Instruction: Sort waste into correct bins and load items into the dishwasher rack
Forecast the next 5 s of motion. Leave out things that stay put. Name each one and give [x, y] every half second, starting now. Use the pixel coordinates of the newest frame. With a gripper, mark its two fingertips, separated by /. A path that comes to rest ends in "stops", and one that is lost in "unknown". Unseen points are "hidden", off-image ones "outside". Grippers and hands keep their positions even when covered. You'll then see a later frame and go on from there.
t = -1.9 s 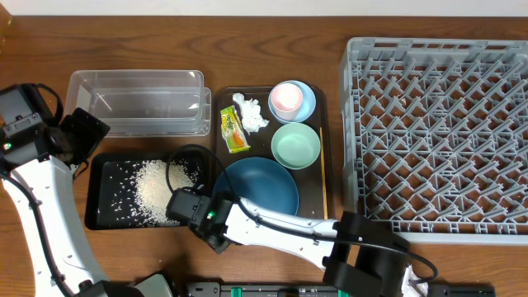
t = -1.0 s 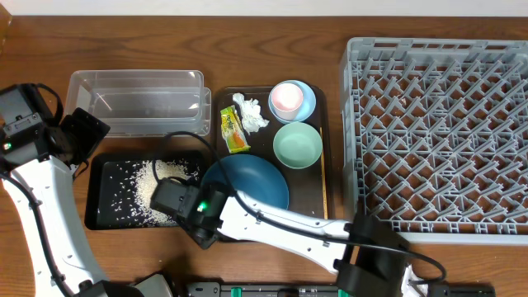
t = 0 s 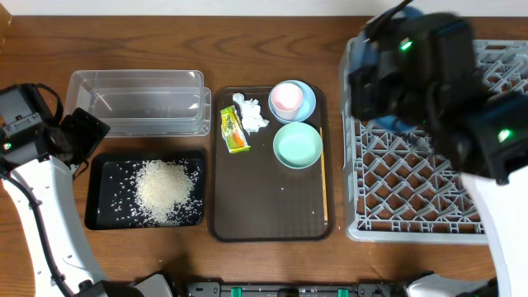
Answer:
dark blue plate: [389, 70] [421, 43] [421, 35] [439, 42] [441, 47] [444, 52] [458, 52] [455, 85] stops
robot's right gripper: [354, 77]/[354, 77] [383, 48]/[383, 48] [401, 36]/[401, 36] [447, 35]/[447, 35] [440, 45]/[440, 45] [452, 51]/[452, 51] [473, 68]/[476, 71] [489, 99]/[495, 104] [469, 51]/[497, 75] [318, 87]/[356, 87] [262, 148]/[285, 142]

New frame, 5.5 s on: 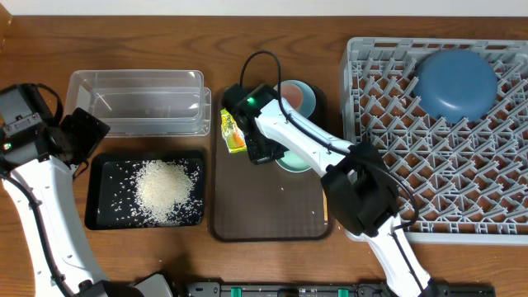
mint green bowl: [295, 149] [350, 131] [408, 112] [466, 92] [473, 114] [474, 131] [473, 139] [472, 147] [472, 147] [473, 149] [476, 157]
robot's right gripper: [275, 157]/[275, 157] [289, 125]/[289, 125] [437, 81]/[437, 81] [467, 86]/[467, 86] [481, 113]/[481, 113] [481, 124]/[480, 126] [515, 140]/[517, 153] outside [487, 124]/[487, 124] [482, 140]/[482, 140] [507, 154]/[507, 154]

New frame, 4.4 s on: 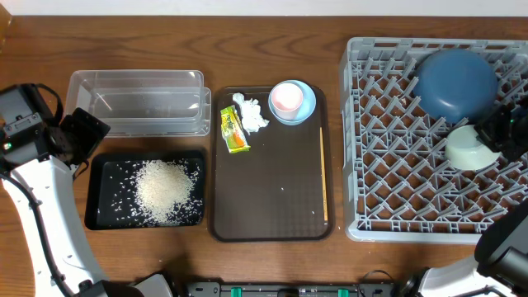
pink cup: [286, 100] [286, 100] [286, 100] [286, 100] hidden hidden hidden hidden [356, 71] [431, 113] [427, 113]
robot's right gripper: [481, 138]/[481, 138] [504, 156]/[504, 156] [440, 84]/[474, 105] [302, 96]/[340, 84] [256, 107]/[287, 92] [265, 109]/[280, 101] [273, 105]/[273, 105] [278, 93]/[278, 93] [406, 90]/[406, 90] [437, 103]/[437, 103] [437, 107]/[437, 107]

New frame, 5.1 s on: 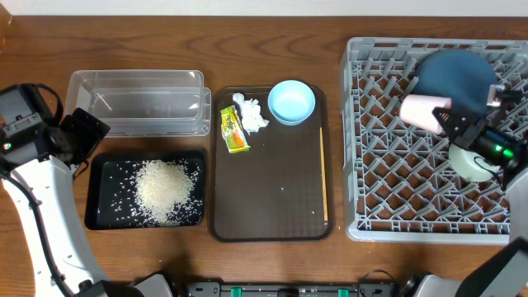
pink cup: [425, 113] [404, 124] [408, 123] [413, 131] [419, 144] [419, 144] [419, 144] hidden hidden hidden [422, 147]
robot's right gripper: [433, 110]/[433, 110] [418, 122]/[418, 122] [421, 124]/[421, 124] [435, 134]/[436, 136] [446, 136]/[450, 143] [424, 123]/[424, 123] [427, 126]/[427, 126] [448, 139]/[448, 139] [379, 92]/[403, 97] [297, 97]/[337, 90] [261, 111]/[293, 98]

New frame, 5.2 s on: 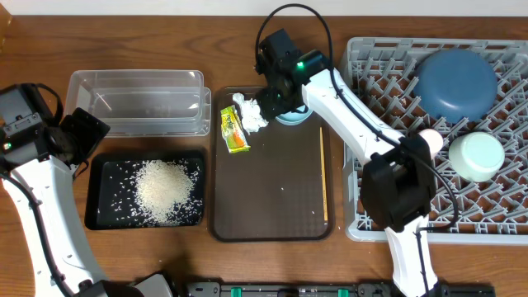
light blue bowl: [292, 102] [293, 104] [308, 94] [376, 85] [501, 82] [510, 86] [516, 99] [520, 108] [524, 115] [526, 121] [526, 121]
robot's right gripper: [264, 111]/[285, 102] [274, 123]/[281, 120] [280, 113]/[280, 113] [357, 79]/[357, 79] [485, 67]/[485, 67] [507, 70]/[507, 70] [517, 88]/[517, 88] [516, 92]/[516, 92] [513, 99]/[513, 99] outside outside

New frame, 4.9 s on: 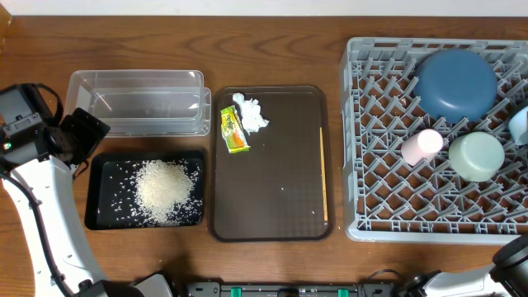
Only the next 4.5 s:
light blue bowl: [526, 124] [518, 108] [524, 116] [526, 130] [526, 143] [522, 154] [520, 160] hidden hidden [523, 160]
robot's right gripper: outside [521, 97]/[521, 97] [516, 105]/[516, 105] outside outside outside [492, 117]/[506, 134] [501, 130]/[518, 148] [489, 121]/[516, 141] [502, 145]/outside

